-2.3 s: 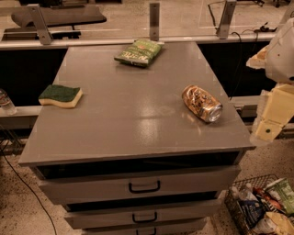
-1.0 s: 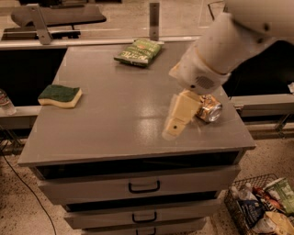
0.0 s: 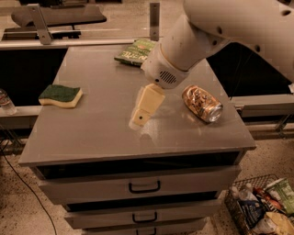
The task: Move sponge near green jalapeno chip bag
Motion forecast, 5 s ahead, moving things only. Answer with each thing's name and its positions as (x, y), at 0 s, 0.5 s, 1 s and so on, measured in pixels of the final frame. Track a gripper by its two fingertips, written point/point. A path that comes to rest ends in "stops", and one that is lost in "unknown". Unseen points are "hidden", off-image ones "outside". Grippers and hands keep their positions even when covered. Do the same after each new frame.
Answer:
green and yellow sponge: (61, 96) (61, 96) (61, 96) (61, 96) (61, 96) (60, 96) (60, 93) (72, 75) (77, 70) (93, 67) (121, 52)
robot gripper with yellow fingers: (135, 126)/(142, 67) (107, 117)/(115, 59) (86, 113)/(91, 57) (74, 114)/(80, 63) (65, 114)/(73, 71) (60, 112)/(68, 80) (61, 104)/(67, 84) (74, 88)/(82, 68) (79, 83)/(87, 63) (95, 80)/(103, 60) (124, 65)/(132, 46)

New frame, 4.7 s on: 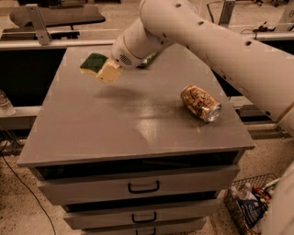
green and yellow sponge: (98, 66) (133, 45) (145, 39) (156, 33) (165, 29) (167, 37) (170, 45) (169, 52) (167, 57) (166, 61) (167, 62)
robot gripper with yellow fingers: (100, 79)/(108, 59) (136, 59)/(143, 40) (147, 52)/(155, 34) (158, 47)/(166, 29) (168, 44)/(174, 27) (169, 49)/(175, 33) (171, 56)/(176, 41) (170, 62)/(175, 48) (168, 67)/(173, 51) (164, 73)/(172, 46) (169, 70)/(181, 38)

